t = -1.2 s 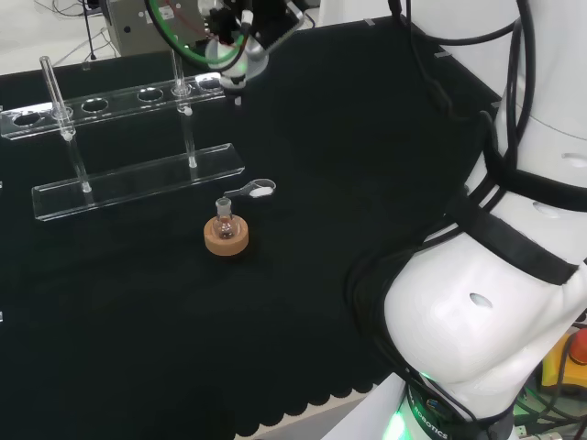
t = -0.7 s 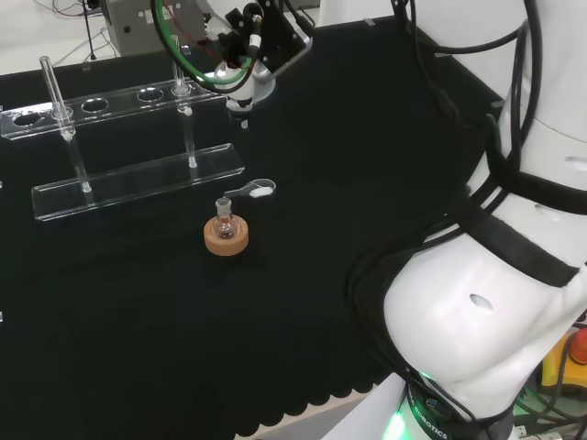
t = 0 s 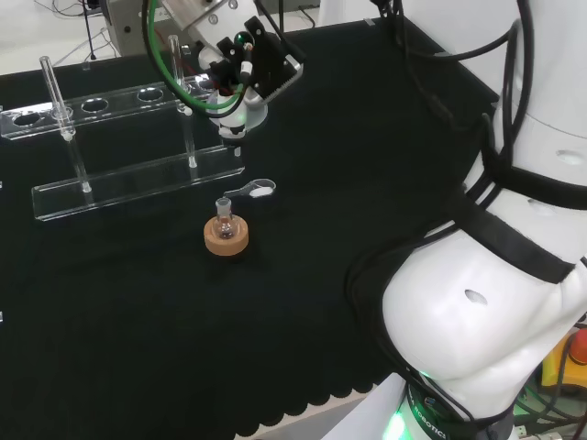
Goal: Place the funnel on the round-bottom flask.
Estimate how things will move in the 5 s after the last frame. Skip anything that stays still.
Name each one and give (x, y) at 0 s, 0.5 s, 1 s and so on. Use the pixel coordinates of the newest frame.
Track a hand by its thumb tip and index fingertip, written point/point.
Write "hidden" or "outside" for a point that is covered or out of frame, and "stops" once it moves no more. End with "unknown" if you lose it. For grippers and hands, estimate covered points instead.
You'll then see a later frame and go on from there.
translucent plastic funnel: (239, 120) (228, 155) (220, 162) (217, 164) (220, 163) (222, 164) (222, 165) (222, 167) (222, 170) (222, 176) (221, 177)
white robot hand: (233, 143)/(239, 117) (223, 175)/(229, 149) (214, 184)/(221, 157) (211, 185)/(218, 158) (215, 184)/(220, 157) (218, 184)/(223, 157) (218, 185)/(223, 159) (218, 187)/(223, 161) (218, 189)/(223, 163) (218, 195)/(223, 170) (217, 197)/(222, 171)

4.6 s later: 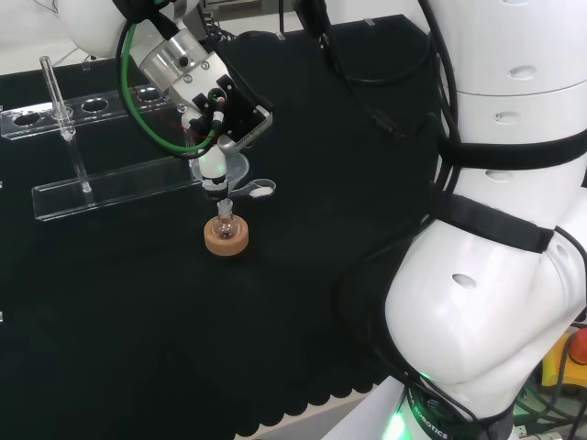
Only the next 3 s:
translucent plastic funnel: (222, 176) (221, 178) (219, 176) (219, 173) (223, 185) (225, 190) (225, 190)
white robot hand: (218, 195)/(223, 170) (217, 198)/(222, 171) (214, 196)/(220, 170) (213, 193)/(220, 168) (209, 195)/(220, 163) (201, 189)/(219, 152) (206, 164)/(224, 127)

